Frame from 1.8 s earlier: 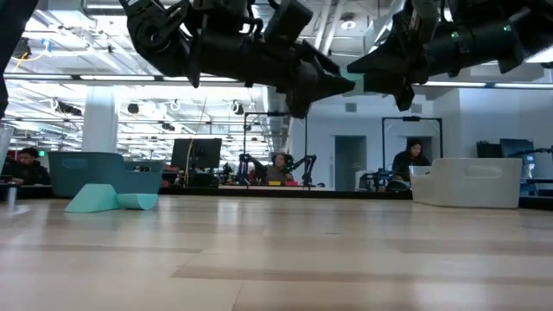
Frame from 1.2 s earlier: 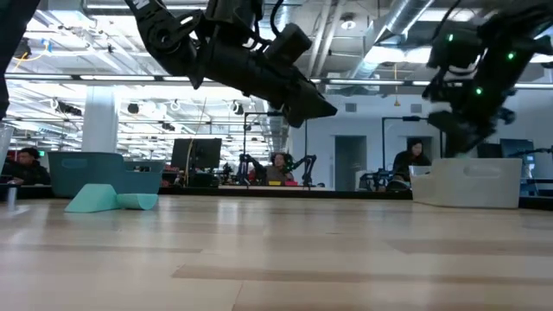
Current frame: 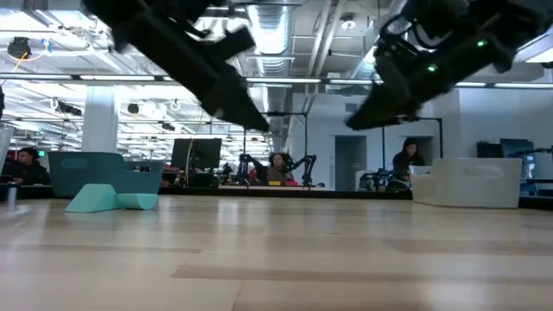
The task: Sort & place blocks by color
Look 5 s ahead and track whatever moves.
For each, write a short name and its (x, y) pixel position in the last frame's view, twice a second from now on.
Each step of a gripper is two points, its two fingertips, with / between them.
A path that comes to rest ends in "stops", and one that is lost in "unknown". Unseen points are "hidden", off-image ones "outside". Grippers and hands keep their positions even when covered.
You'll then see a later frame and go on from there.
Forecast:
teal cylinder block: (137, 201) (137, 201) (137, 201) (137, 201) (138, 199) (180, 183) (284, 155) (394, 139) hidden hidden hidden
robot's left gripper: (265, 123)/(271, 130) (173, 124)/(162, 123) (156, 133)/(154, 137) (156, 133)/(153, 137) (155, 134)/(153, 138) (149, 138)/(146, 142) (158, 126)/(157, 129) (180, 136)/(179, 143) (184, 138)/(183, 147) stops
robot's right gripper: (348, 126)/(356, 130) (237, 117)/(248, 124) (143, 178)/(166, 180) (127, 210)/(156, 207) (136, 212)/(152, 209) (161, 194)/(172, 194) (277, 162)/(286, 162) (391, 142)/(400, 139) (443, 166)/(452, 159) (450, 192)/(461, 185) (437, 176)/(451, 168)

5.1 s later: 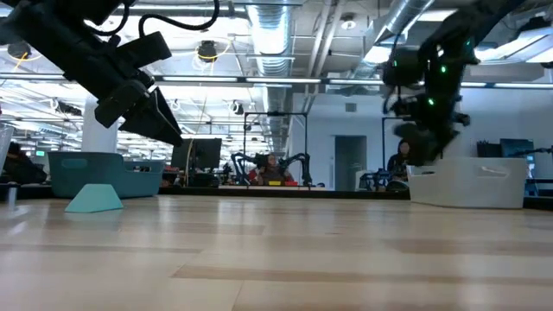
teal triangular block: (94, 200) (94, 200) (94, 200) (94, 200) (94, 200) (94, 200) (94, 200) (92, 199) (120, 199) (236, 201) (291, 201)
robot's left gripper: (181, 134)/(181, 143) (179, 127)/(182, 135) (183, 106)/(183, 110) (181, 114)/(179, 118) (176, 111)/(176, 114) (169, 111)/(169, 114) (168, 111)/(169, 114) (167, 113)/(168, 116) (165, 114)/(167, 117) (161, 110)/(163, 112) (167, 100)/(169, 98)
robot's right gripper: (421, 168)/(435, 162) (329, 127)/(342, 131) (253, 114)/(264, 127) (193, 135)/(206, 144) (153, 112)/(168, 121) (82, 142)/(104, 151) (68, 153)/(100, 160) (64, 197)/(98, 197) (104, 199)/(116, 201) (228, 190)/(228, 190) (316, 152)/(316, 152)

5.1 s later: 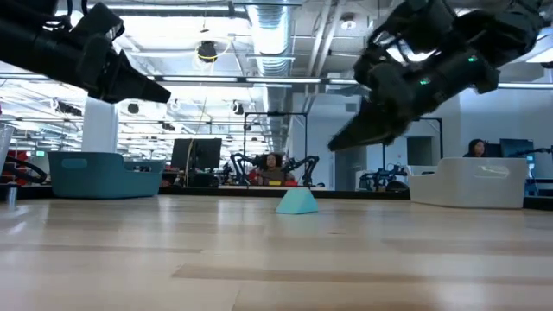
teal triangular block: (297, 201) (297, 201) (289, 202) (273, 202) (270, 202) (270, 202) (276, 200) (289, 194) (371, 160) (443, 153) (467, 162)
robot's left gripper: (167, 99)/(169, 96) (172, 91)/(172, 84) (196, 93)/(194, 85) (205, 115)/(204, 109) (205, 123)/(205, 119) (205, 123)/(204, 120) (206, 122)/(204, 119) (205, 124)/(204, 121) (204, 126)/(202, 122) (207, 121)/(207, 117) (208, 119)/(208, 115)
robot's right gripper: (327, 147)/(327, 147) (318, 156)/(321, 165) (293, 202)/(297, 207) (301, 217)/(301, 217) (298, 206)/(300, 208) (268, 190)/(275, 191) (277, 209)/(281, 207) (290, 203)/(292, 203) (376, 149)/(378, 148) (445, 142)/(451, 141) (463, 159)/(476, 156)

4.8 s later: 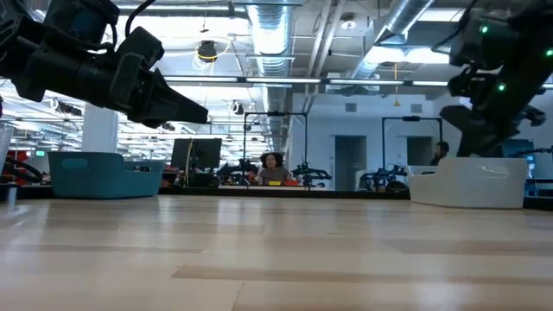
robot's left gripper: (208, 119)/(208, 114) (207, 114)/(208, 109) (186, 69)/(185, 57) (166, 42)/(166, 42) (152, 39)/(152, 39) (144, 42)/(144, 42) (146, 72)/(146, 71) (144, 68)/(144, 68) (147, 72)/(147, 72) (152, 81)/(152, 80) (152, 82)/(152, 81)
robot's right gripper: (461, 153)/(469, 152) (456, 154)/(477, 152) (412, 84)/(417, 91) (437, 13)/(437, 14) (459, 8)/(458, 8) (470, 10)/(470, 10) (463, 36)/(463, 36) (464, 55)/(463, 55) (455, 63)/(454, 63) stops

